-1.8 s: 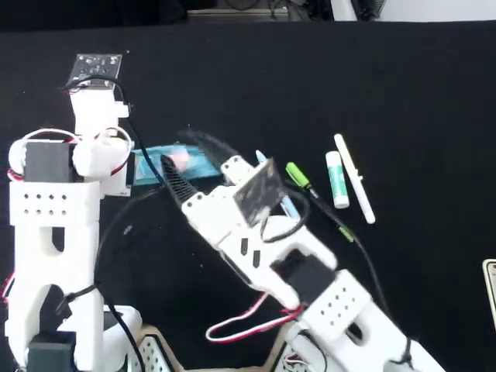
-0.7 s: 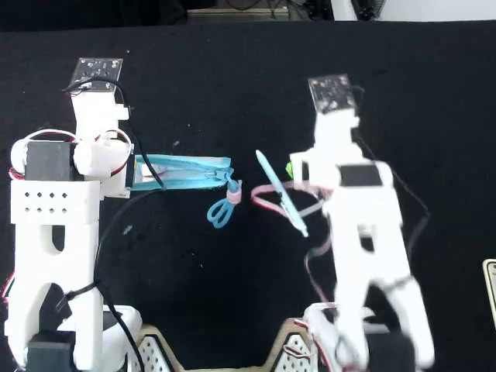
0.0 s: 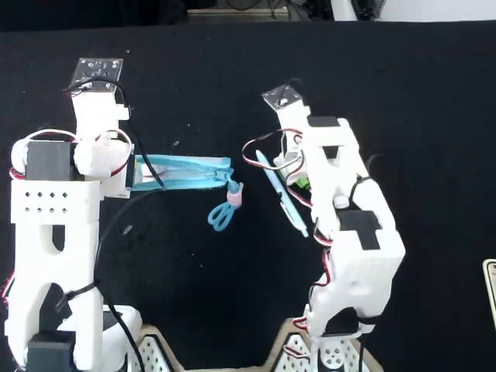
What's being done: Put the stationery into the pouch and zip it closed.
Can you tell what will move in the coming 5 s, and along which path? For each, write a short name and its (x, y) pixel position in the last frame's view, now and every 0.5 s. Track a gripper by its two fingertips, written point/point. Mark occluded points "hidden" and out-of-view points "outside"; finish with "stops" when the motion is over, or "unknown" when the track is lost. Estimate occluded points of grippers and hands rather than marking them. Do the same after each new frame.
green and black marker: (320, 202) (320, 202) (304, 179) (250, 176) (208, 158) (186, 159) (168, 171) (170, 173) stops
light blue pen: (282, 194) (282, 194) (282, 194) (282, 194) (282, 194) (282, 194) (282, 194) (282, 194) (282, 194) (282, 194) (293, 199)
right gripper: (295, 179)/(309, 170) (295, 178)/(305, 170) (280, 157)/(294, 146) (229, 172)/(247, 152) (194, 157)/(212, 136) (176, 158)/(192, 139) (163, 187)/(182, 160) (219, 168)/(230, 154) (275, 172)/(295, 160) (274, 179)/(294, 168) (276, 185)/(293, 175)

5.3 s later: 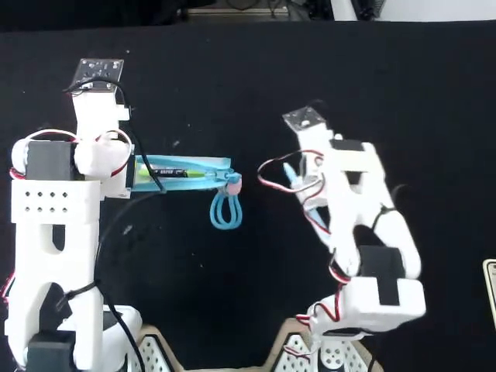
light blue pen: (308, 206) (312, 206) (313, 205) (315, 199) (304, 182) (241, 187) (208, 175) (175, 164) (174, 168) (172, 173) (172, 174)
right gripper: (293, 189)/(305, 181) (293, 184)/(311, 174) (296, 182)/(309, 174) (297, 176)/(308, 169) (283, 159)/(296, 147) (229, 166)/(244, 150) (198, 161)/(210, 147) (167, 157)/(176, 143) (237, 155)/(251, 147) (307, 154)/(326, 150) (322, 159)/(343, 156)

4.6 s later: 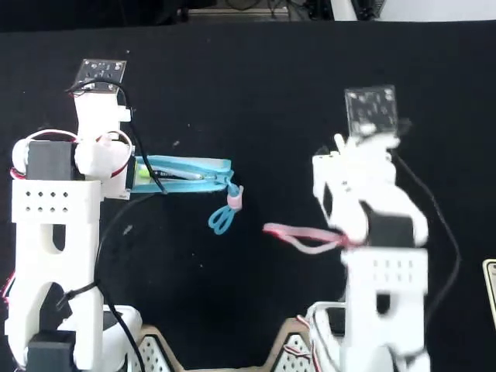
green and white glue stick: hidden hidden (336, 179) (323, 190) (313, 208) (308, 216) (312, 213) (313, 214) (315, 211) (283, 199) (224, 185)
right gripper: (321, 153)/(341, 150) (323, 161)/(343, 157) (323, 166)/(343, 162) (310, 179)/(327, 172) (298, 198)/(313, 189) (291, 208)/(307, 197) (295, 204)/(311, 192) (296, 203)/(311, 193) (296, 199)/(311, 189) (260, 189)/(277, 173) (196, 178)/(216, 154)

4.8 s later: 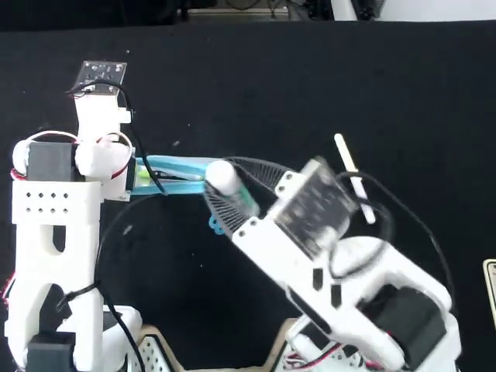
green and white glue stick: (233, 190) (209, 178) (185, 166) (182, 172) (160, 175) (154, 174) stops
white pen: (355, 178) (355, 178) (355, 178) (355, 178) (355, 178) (355, 178) (355, 178) hidden hidden (349, 175) (332, 190)
right gripper: (205, 183)/(226, 158) (182, 171)/(201, 147) (158, 158)/(177, 137) (166, 172)/(183, 150) (216, 181)/(234, 155) (308, 164)/(324, 153) (335, 159)/(356, 152) (336, 160)/(357, 153) (339, 159)/(353, 153) (335, 155)/(348, 150) (317, 170)/(329, 163)

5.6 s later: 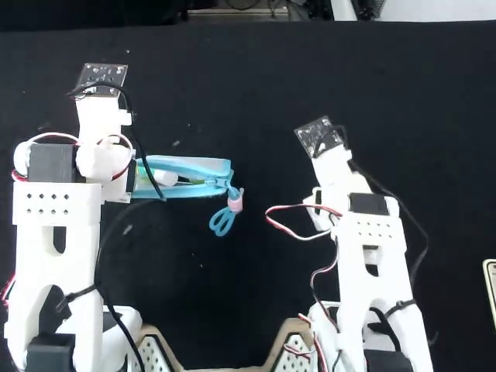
white pen: (336, 235) (337, 236) (337, 236) (338, 236) (336, 239) (334, 243) (294, 220) (253, 198) (206, 177) (179, 176) (169, 179)
right gripper: (320, 214)/(332, 207) (321, 217)/(334, 210) (321, 217)/(335, 210) (320, 218)/(335, 209) (319, 219)/(333, 211) (318, 220)/(330, 213) (287, 205)/(300, 193) (255, 191)/(269, 172) (205, 170)/(219, 152) (185, 177)/(197, 162) (193, 186)/(202, 175)

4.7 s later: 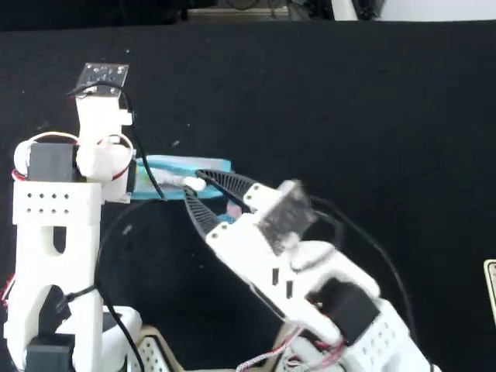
blue mesh zipper pouch: (181, 177) (181, 177) (180, 178) (180, 179) (180, 178) (180, 178) (180, 179) (180, 180) (181, 188) stops
white pen: (172, 179) (167, 179) (164, 179) (162, 180) (162, 180) (164, 180) (165, 181) (166, 182) (168, 192) stops
right gripper: (184, 187)/(195, 172) (198, 185)/(206, 176) (202, 188)/(207, 182) (188, 186)/(193, 180) (184, 184)/(189, 179) (192, 191)/(197, 185) (208, 205)/(214, 196) (229, 223)/(236, 209) (223, 223)/(235, 208) (218, 229)/(233, 212) (226, 216)/(235, 203)

